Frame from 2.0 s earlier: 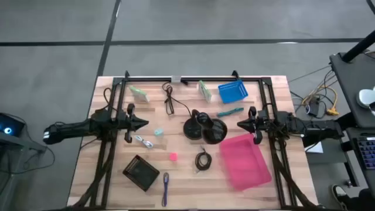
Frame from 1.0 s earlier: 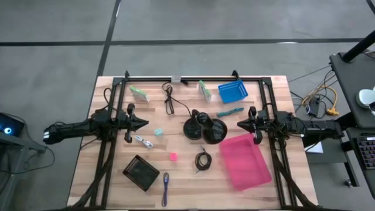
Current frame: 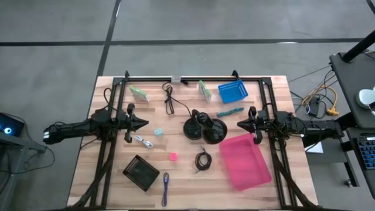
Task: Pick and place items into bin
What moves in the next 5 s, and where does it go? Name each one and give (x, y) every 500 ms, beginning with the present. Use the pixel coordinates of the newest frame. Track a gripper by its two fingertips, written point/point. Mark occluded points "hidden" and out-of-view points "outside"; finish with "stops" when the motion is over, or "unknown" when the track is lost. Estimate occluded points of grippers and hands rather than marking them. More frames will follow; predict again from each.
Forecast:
robot's left gripper: (149, 124)/(149, 124) (149, 124)/(149, 124) (149, 124)/(149, 124) (149, 124)/(149, 124) (149, 124)/(149, 124) (138, 111)/(138, 111) (136, 100)/(136, 101) (149, 97)/(149, 98) (162, 94)/(163, 98) (158, 98)/(161, 103) (148, 96)/(151, 101)
robot's right gripper: (237, 124)/(237, 124) (236, 124)/(236, 124) (237, 124)/(237, 124) (237, 124)/(237, 124) (238, 122)/(238, 122) (245, 105)/(245, 105) (248, 99)/(248, 99) stops

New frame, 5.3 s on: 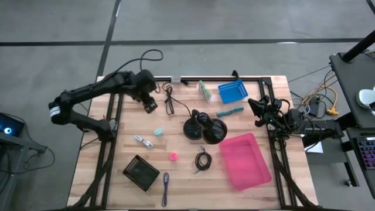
green and white box: hidden hidden (139, 94) (139, 94) (139, 94) (139, 94) (139, 94) (139, 94) (139, 96) (144, 95) (157, 86)
robot's left gripper: (149, 97)/(153, 102) (150, 90)/(150, 96) (146, 89)/(145, 95) (144, 90)/(142, 95) (144, 93)/(142, 98) (146, 93)/(144, 98) (144, 92)/(142, 97) (143, 95)/(142, 98) (142, 97)/(142, 98) (151, 94)/(151, 95) (159, 83)/(159, 84)

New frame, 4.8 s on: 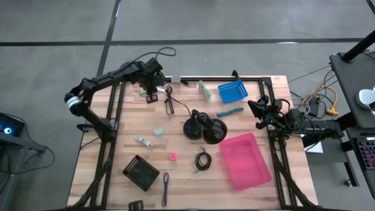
green and white box: (152, 92) (164, 77) (173, 69) (179, 71) (185, 73) (190, 77) (195, 80) (199, 83) stops
robot's left gripper: (155, 90)/(155, 91) (165, 70)/(165, 71) (174, 64)/(174, 64) (177, 62)/(177, 63) (181, 71)/(181, 72) (191, 78)/(191, 79) (195, 80)/(195, 81) stops
robot's right gripper: (247, 101)/(247, 101) (248, 102)/(248, 100) (255, 99)/(255, 94) (246, 96)/(249, 89) (241, 94)/(243, 86) (232, 95)/(235, 86) (224, 92)/(227, 83) (213, 91)/(215, 81) (207, 90)/(209, 81) (205, 90)/(207, 80) (204, 89)/(206, 80)

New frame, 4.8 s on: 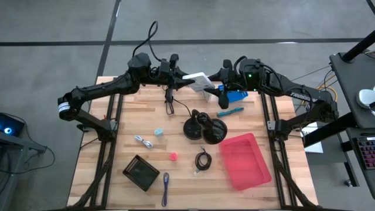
green and white box: (199, 83) (199, 82) (198, 82) (198, 81) (199, 80) (206, 80) (216, 79) (227, 78) (232, 79) (233, 82) (235, 84)
robot's left gripper: (195, 79)/(195, 80) (195, 79)/(195, 80) (195, 79)/(195, 80) (195, 76)/(194, 83) (193, 75)/(193, 81) (187, 73)/(186, 80) (183, 77)/(182, 83) (179, 78)/(179, 85) stops
robot's right gripper: (204, 89)/(206, 80) (204, 89)/(206, 80) (204, 87)/(205, 82) (205, 85)/(205, 84) (206, 85)/(206, 84) (214, 84)/(214, 83) (220, 82)/(221, 81) (234, 82)/(234, 81) (243, 82)/(243, 81) (244, 86)/(244, 85) (243, 87)/(243, 86)

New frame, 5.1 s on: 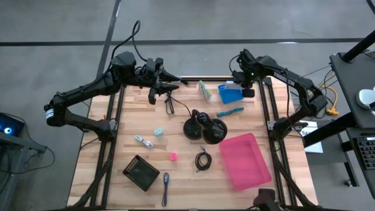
green and white box: (236, 85) (229, 82) (224, 76) (227, 78) (232, 80) (234, 82) (234, 84) (233, 86) stops
robot's right gripper: (242, 86)/(242, 85) (235, 83)/(235, 82) (229, 77)/(229, 76) (230, 75)/(230, 74) (235, 77)/(234, 76) (239, 81)/(239, 80) (239, 83)/(239, 82) (239, 84)/(239, 83) (239, 84)/(239, 82) (238, 85)/(237, 82) (232, 79)/(232, 76)

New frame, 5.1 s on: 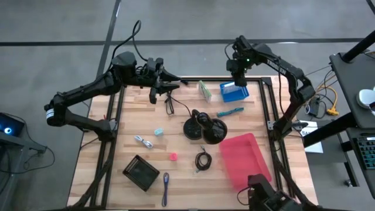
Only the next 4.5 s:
robot's right gripper: (232, 78)/(232, 76) (222, 76)/(222, 74) (218, 73)/(217, 71) (217, 68)/(218, 67) (214, 73)/(216, 72) (209, 80)/(214, 76) (208, 84)/(214, 79) (205, 91)/(211, 86) stops

